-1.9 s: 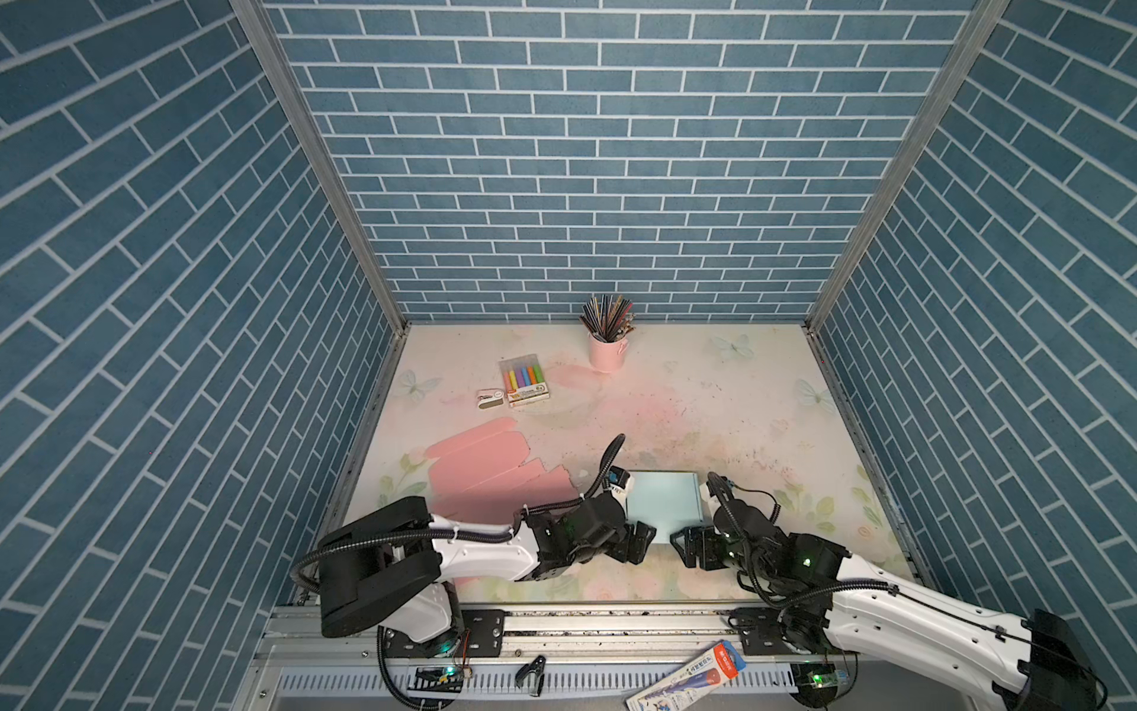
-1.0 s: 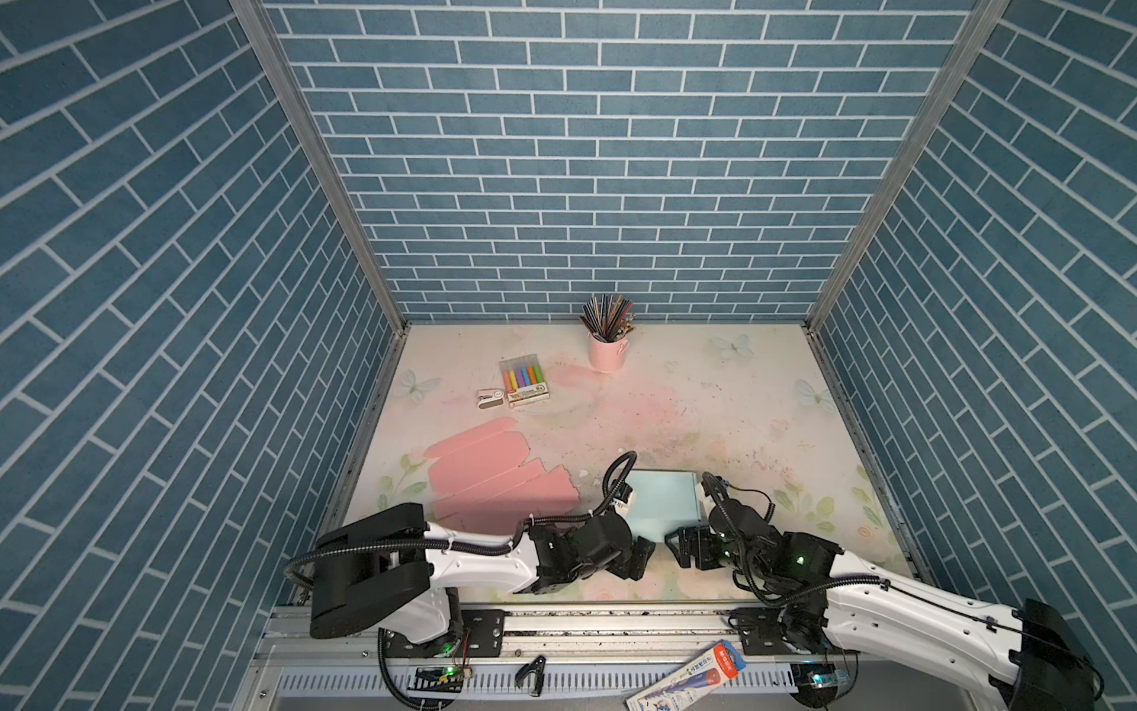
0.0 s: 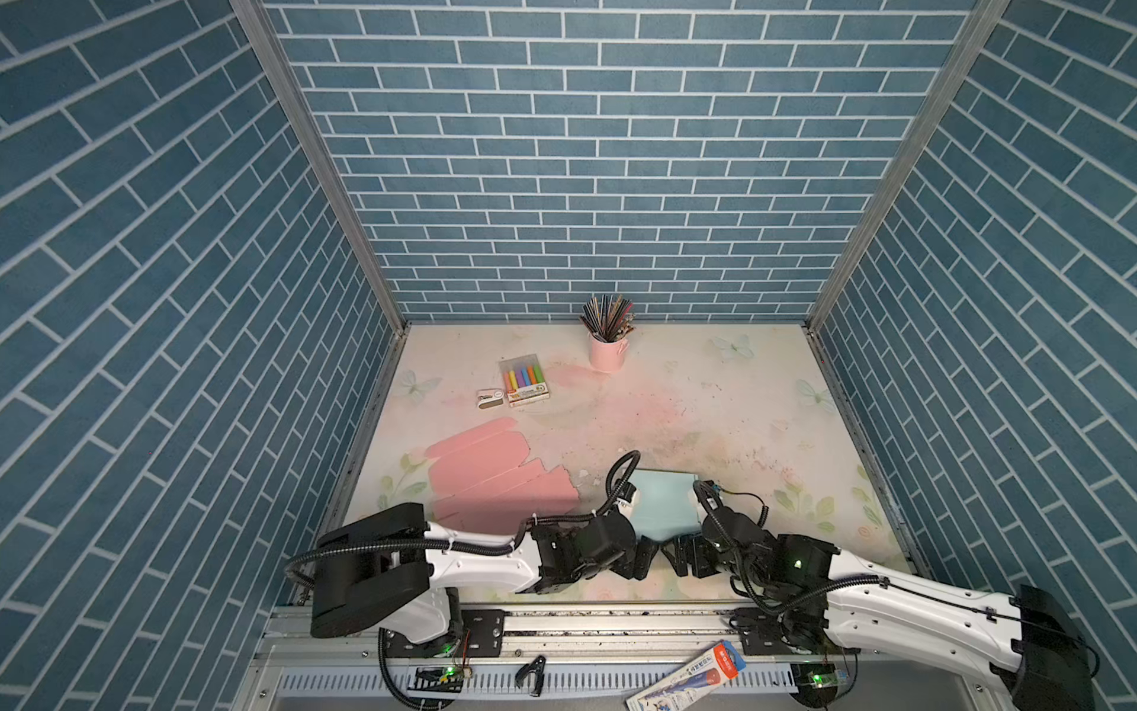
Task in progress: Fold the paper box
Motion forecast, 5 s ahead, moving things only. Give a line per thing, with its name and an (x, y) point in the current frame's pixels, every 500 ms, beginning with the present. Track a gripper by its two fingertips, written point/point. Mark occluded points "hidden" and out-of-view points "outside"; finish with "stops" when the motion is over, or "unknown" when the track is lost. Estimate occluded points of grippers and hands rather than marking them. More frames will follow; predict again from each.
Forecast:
robot's left gripper: (624, 531)/(657, 547) (625, 529)/(656, 543) (626, 528)/(653, 539) (627, 530)/(653, 541) (628, 530)/(653, 541) (629, 530)/(653, 541) (629, 531)/(651, 540) (628, 530)/(650, 539) (629, 528)/(650, 537) (620, 514)/(645, 524) (621, 461)/(647, 469)
robot's right gripper: (662, 547)/(697, 539) (665, 546)/(700, 539) (669, 545)/(702, 538) (669, 544)/(704, 536) (670, 544)/(705, 537) (671, 544)/(704, 537) (671, 543)/(704, 536) (672, 539)/(704, 533) (676, 536)/(706, 531) stops

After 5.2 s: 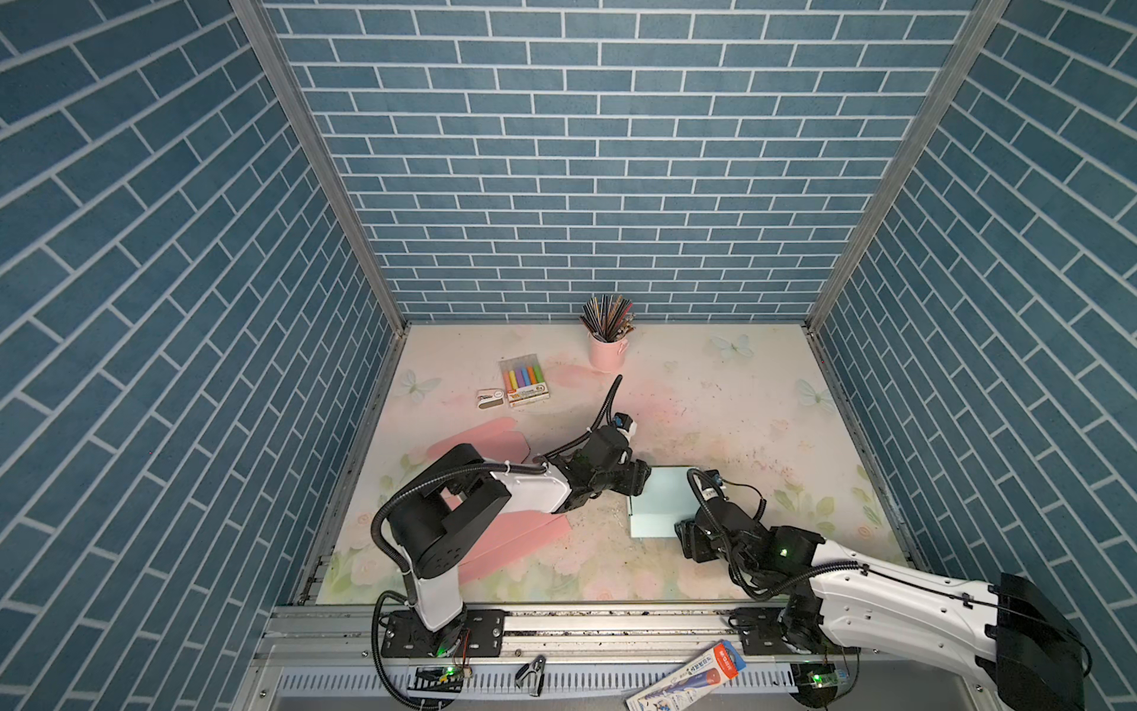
robot's left gripper: (624, 463)/(649, 471) (628, 463)/(652, 471) (623, 470)/(647, 478) (622, 483)/(642, 491) (624, 496)/(642, 503) (627, 499)/(645, 505) (624, 504)/(641, 509) (622, 493)/(643, 499) (634, 464)/(656, 471) (636, 473)/(656, 478) (637, 473)/(657, 478)
robot's right gripper: (677, 527)/(706, 522) (678, 520)/(707, 516) (682, 513)/(711, 511) (680, 511)/(709, 508) (677, 510)/(704, 507) (675, 511)/(702, 508) (676, 518)/(702, 514) (688, 502)/(707, 501) (692, 490)/(706, 490) (685, 485)/(699, 485) (683, 482)/(695, 482)

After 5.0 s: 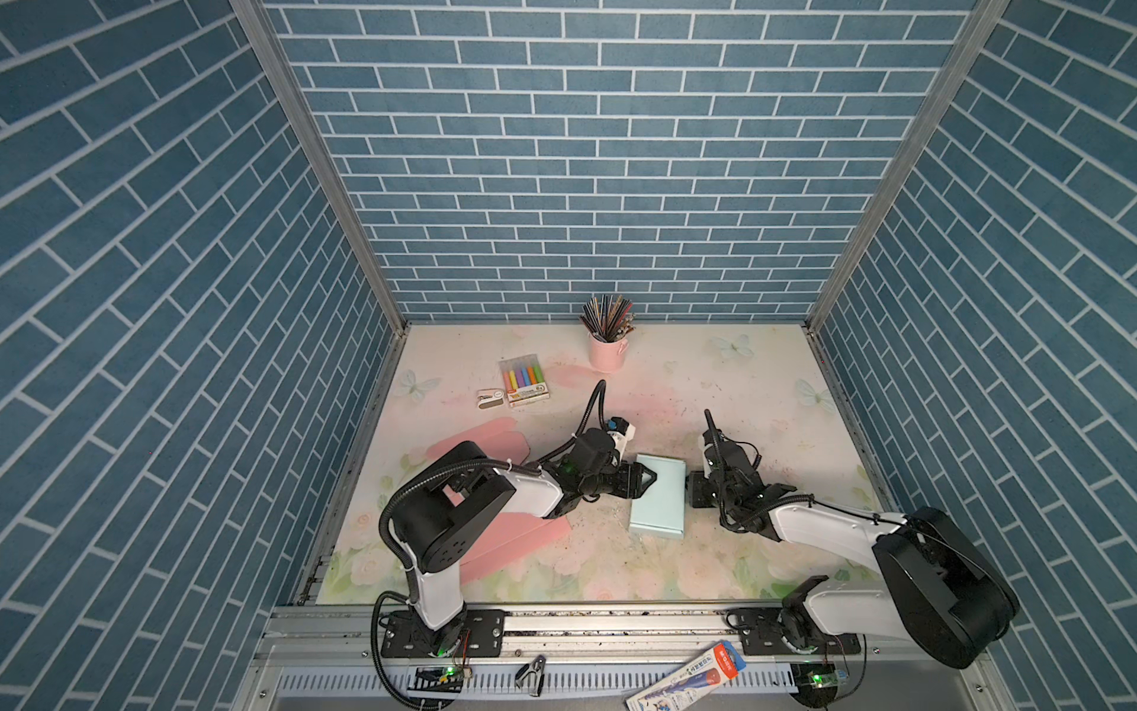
light blue paper box: (659, 496) (657, 498) (656, 498) (656, 498) (656, 497) (657, 496) (659, 494) (661, 492) (663, 491) (663, 478) (665, 463)
robot's left gripper: (637, 473)/(657, 478) (629, 471)/(652, 475) (626, 497)/(649, 506) (630, 513)/(654, 522) (631, 511)/(655, 517) (618, 500)/(648, 509) (620, 525)/(654, 540) (633, 539)/(667, 553) (640, 528)/(673, 540) (639, 514)/(672, 523) (632, 489)/(665, 496)
robot's right gripper: (683, 482)/(695, 482) (686, 489)/(700, 489) (693, 516)/(701, 516) (681, 533)/(687, 533) (677, 532)/(683, 531) (671, 532)/(687, 530) (669, 486)/(698, 483) (663, 459)/(691, 456) (658, 458)/(680, 455) (668, 462)/(689, 458) (673, 462)/(695, 460)

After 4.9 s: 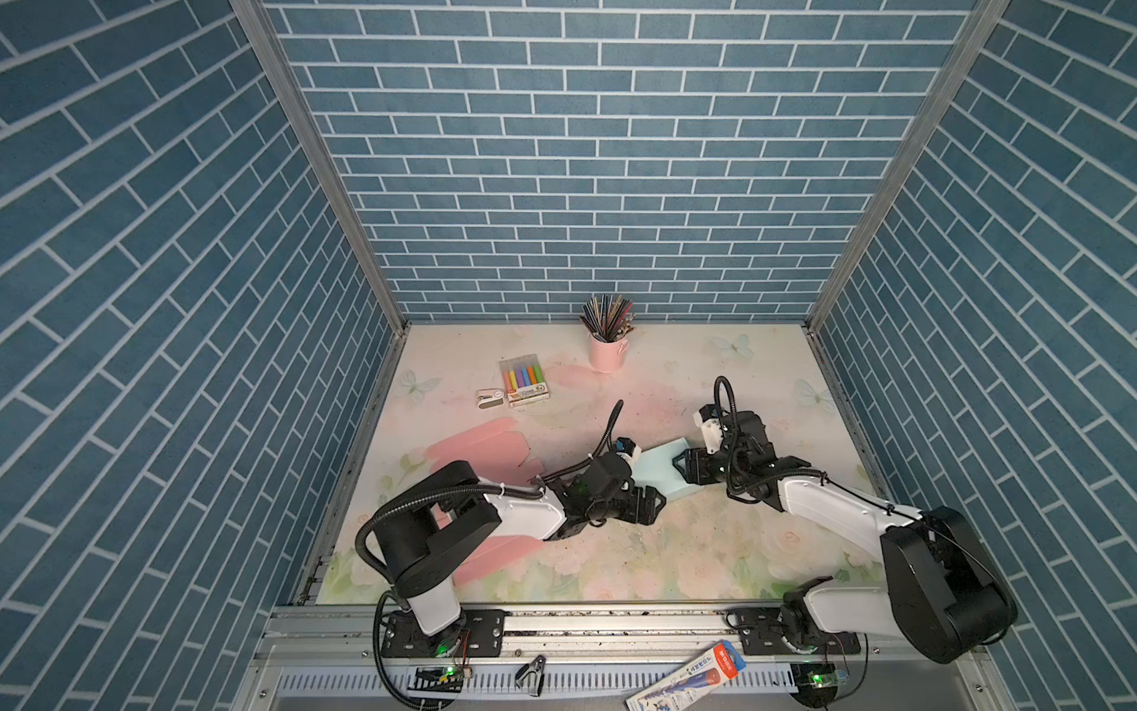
light blue paper box: (664, 469) (666, 440) (665, 418) (664, 408) stops
robot's left gripper: (633, 494)/(665, 502) (632, 457)/(664, 462) (630, 418)/(662, 422) (630, 414)/(661, 418) (621, 415)/(652, 418) (601, 429)/(633, 435) (573, 441)/(606, 445) (547, 434)/(577, 434) stops
robot's right gripper: (672, 463)/(694, 460) (672, 434)/(694, 434) (672, 415)/(692, 416) (672, 404)/(691, 407) (675, 402)/(704, 406) (676, 426)/(706, 424) (626, 502)/(647, 489) (592, 512)/(608, 504) (563, 508)/(574, 503) (560, 504)/(566, 502) (577, 498)/(578, 497)

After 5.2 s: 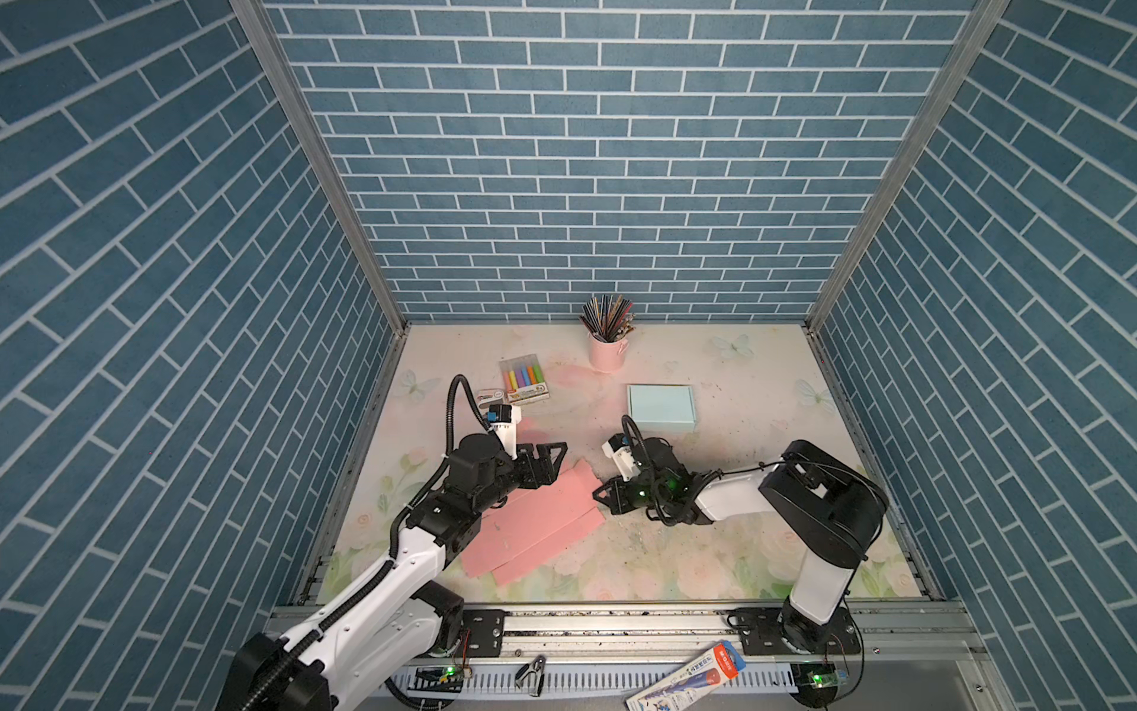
flat pink box blank: (522, 501) (560, 499) (563, 499) (563, 499) (564, 499) (566, 499) (574, 501) (589, 498) stops
robot's left gripper: (534, 446)/(565, 446) (534, 479)/(568, 478) (519, 508)/(557, 506) (510, 522)/(549, 517) (508, 532)/(546, 527) (528, 539)/(565, 536) (564, 558)/(599, 557) (606, 558)/(642, 564) (604, 564)/(639, 574) (588, 494)/(621, 498) (575, 490)/(607, 491)
robot's right gripper: (594, 495)/(596, 495) (629, 486)/(633, 484) (643, 478)/(658, 472) (638, 511)/(654, 505) (632, 517)/(648, 512) (638, 512)/(655, 509) (658, 510)/(676, 511) (666, 508)/(683, 511) (670, 501)/(687, 505) (669, 483)/(686, 488) (666, 483)/(682, 488)

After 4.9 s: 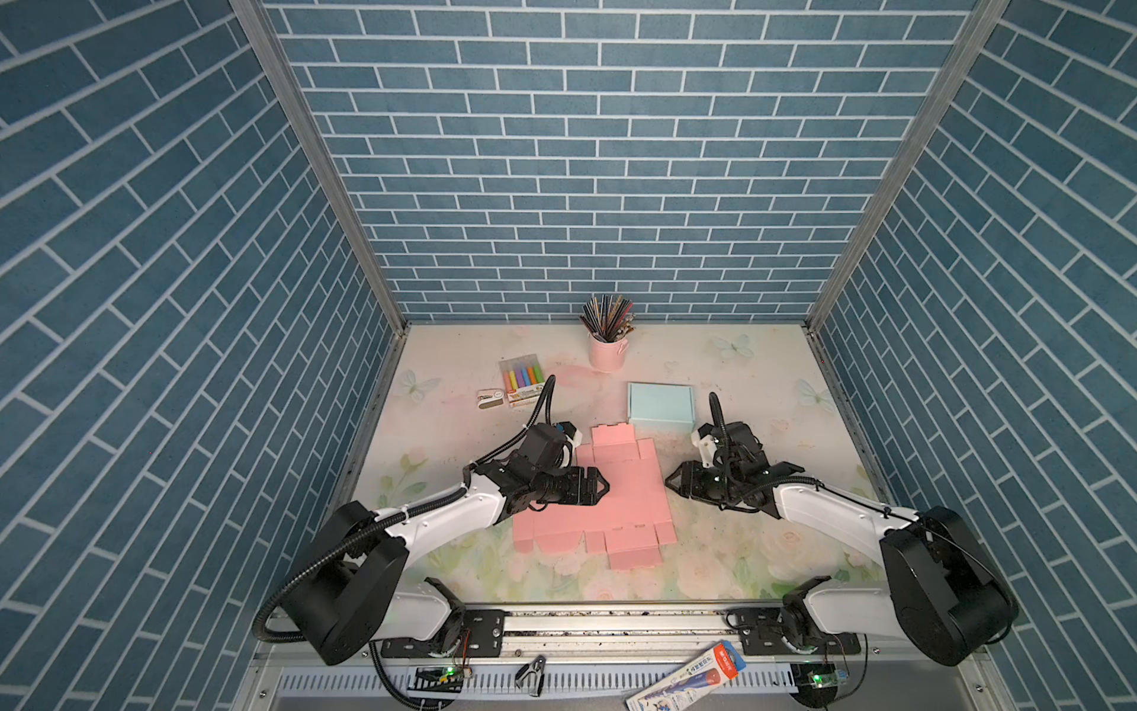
robot's left gripper: (576, 487)/(608, 488) (575, 493)/(607, 494) (577, 494)/(609, 494) (577, 497)/(609, 497) (580, 497)/(610, 497) (580, 497)/(611, 498) (581, 497)/(611, 498) (582, 497)/(611, 499) (582, 500)/(612, 501) (588, 489)/(602, 491) (624, 441)/(625, 441)
robot's right gripper: (666, 482)/(683, 487) (662, 482)/(678, 487) (658, 484)/(673, 489) (652, 480)/(666, 485) (650, 478)/(662, 484) (647, 470)/(657, 476) (648, 477)/(655, 481) (648, 472)/(652, 474) (648, 468)/(648, 468) (653, 467)/(653, 468) (660, 471)/(660, 471)

